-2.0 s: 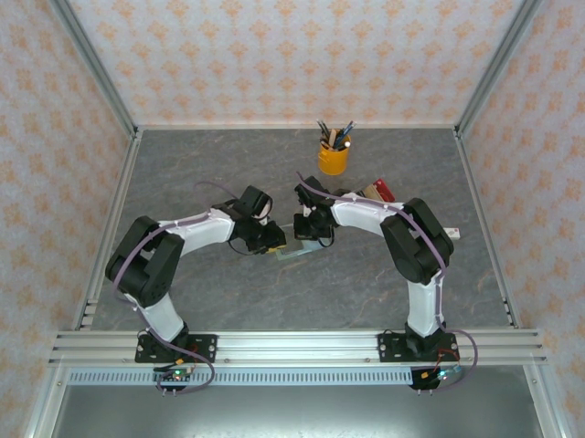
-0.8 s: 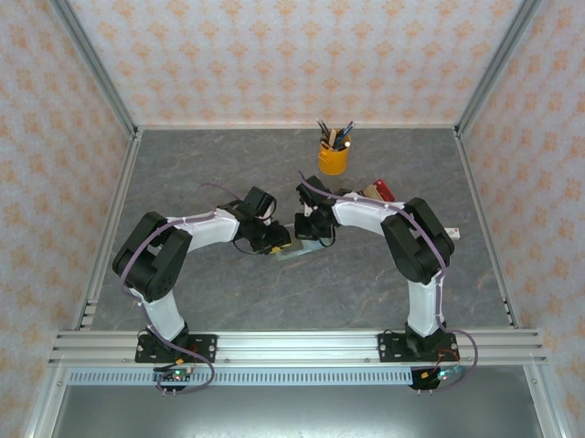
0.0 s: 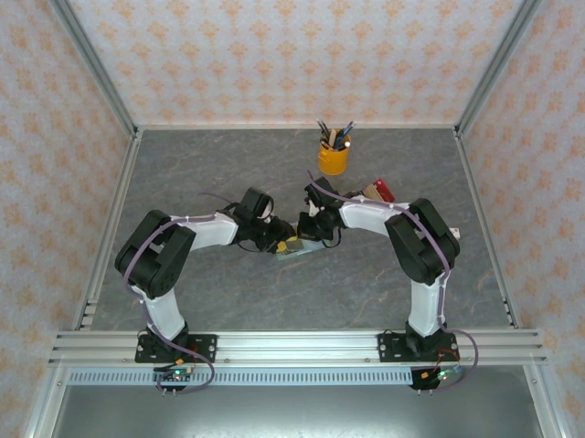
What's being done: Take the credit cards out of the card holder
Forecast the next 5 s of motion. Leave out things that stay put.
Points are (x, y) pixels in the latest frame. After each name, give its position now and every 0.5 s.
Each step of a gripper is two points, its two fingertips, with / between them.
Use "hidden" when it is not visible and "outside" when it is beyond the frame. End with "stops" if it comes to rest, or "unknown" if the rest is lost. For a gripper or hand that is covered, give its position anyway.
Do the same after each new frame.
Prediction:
pale green card holder: (299, 240) (291, 241) (282, 242) (276, 243) stops
black credit card: (293, 243) hidden hidden (282, 241) (283, 242) (283, 241) (283, 240) (282, 239) (266, 241) (268, 230) (293, 217)
robot's left gripper: (289, 245)/(296, 239) (289, 241)/(289, 240) (270, 243)/(278, 240) (278, 237)/(290, 231) (267, 244)/(275, 238) (272, 242)/(277, 237) (274, 240)/(276, 238) (273, 239)/(273, 239) (259, 239)/(259, 239) (258, 229)/(258, 229) (265, 214)/(265, 214)
robot's right gripper: (300, 238)/(301, 238) (299, 235)/(305, 237) (309, 226)/(324, 230) (315, 225)/(329, 228) (290, 234)/(296, 234) (290, 238)/(295, 239) (291, 238)/(295, 239) (291, 238)/(296, 239) (291, 236)/(297, 237) (273, 219)/(290, 225) (274, 208)/(279, 212)

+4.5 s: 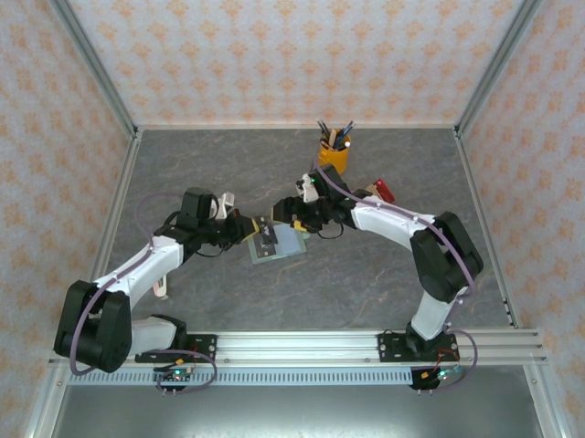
black credit card: (268, 230) (293, 217) (317, 204) (346, 206) (359, 210) (359, 211) hidden (359, 203) stops
robot's left gripper: (257, 230)/(258, 229) (265, 214)/(265, 214) (243, 222)/(259, 211) (217, 234)/(245, 222) (216, 236)/(244, 223) (218, 239)/(246, 226) (229, 247)/(254, 230) (246, 242)/(262, 229) (253, 245)/(259, 240) (251, 246)/(255, 244) (252, 244)/(254, 243)
robot's right gripper: (273, 219)/(291, 225) (274, 208)/(279, 213) (295, 202)/(295, 202) (353, 198)/(353, 197) (363, 198)/(363, 198) (356, 198)/(367, 195) (320, 208)/(334, 208) (280, 230)/(289, 231) (270, 235)/(276, 237) (268, 239)/(274, 241) (265, 237)/(271, 239)

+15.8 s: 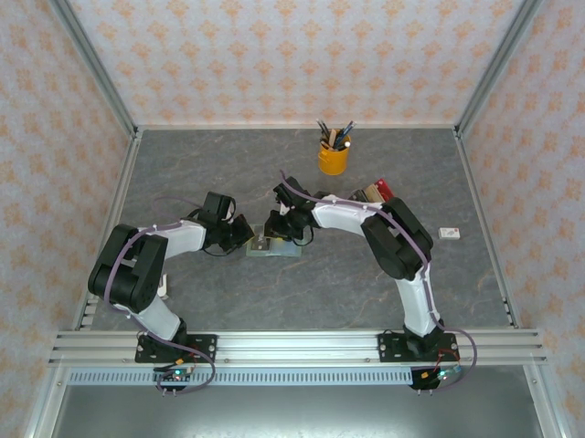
black VIP credit card: (261, 238) (261, 238) (263, 245) (263, 244) (265, 243) (268, 241) (271, 241) (272, 239) (272, 238) (274, 238) (279, 238)
robot's left gripper: (252, 238)/(252, 238) (253, 238)/(253, 238) (248, 249)/(253, 246) (248, 249)/(250, 247) (253, 247)/(254, 246) (254, 244)/(255, 244) (254, 242)/(262, 236) stops
robot's right gripper: (267, 236)/(273, 237) (271, 238)/(272, 238) (272, 240)/(272, 240) (272, 241)/(273, 241) (272, 241)/(276, 242) (279, 239)/(283, 239) (280, 238)/(286, 240) (278, 239)/(282, 241) (278, 239)/(281, 240) (281, 240)/(282, 240) (289, 239)/(290, 239)

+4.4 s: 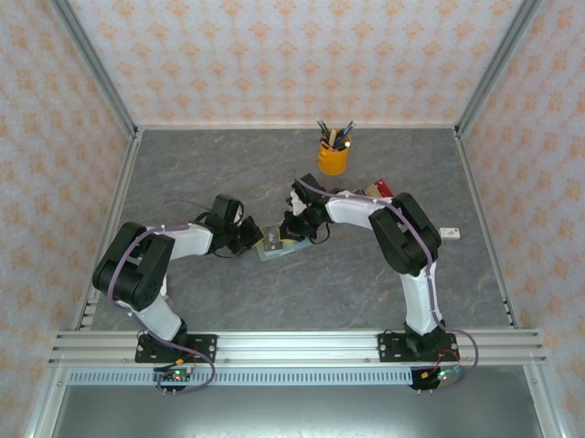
black VIP credit card: (272, 238) (278, 238) (279, 239) (275, 241) (274, 242) (273, 241) (271, 240) (275, 242) (279, 244) (281, 247) (291, 237)
robot's right gripper: (281, 240)/(281, 240) (287, 240)/(287, 240) (296, 238)/(296, 238) (290, 243)/(293, 244) (284, 250)/(289, 251) (279, 249)/(283, 250) (279, 248)/(280, 248) (285, 249)/(285, 249) (290, 251)/(290, 251) stops

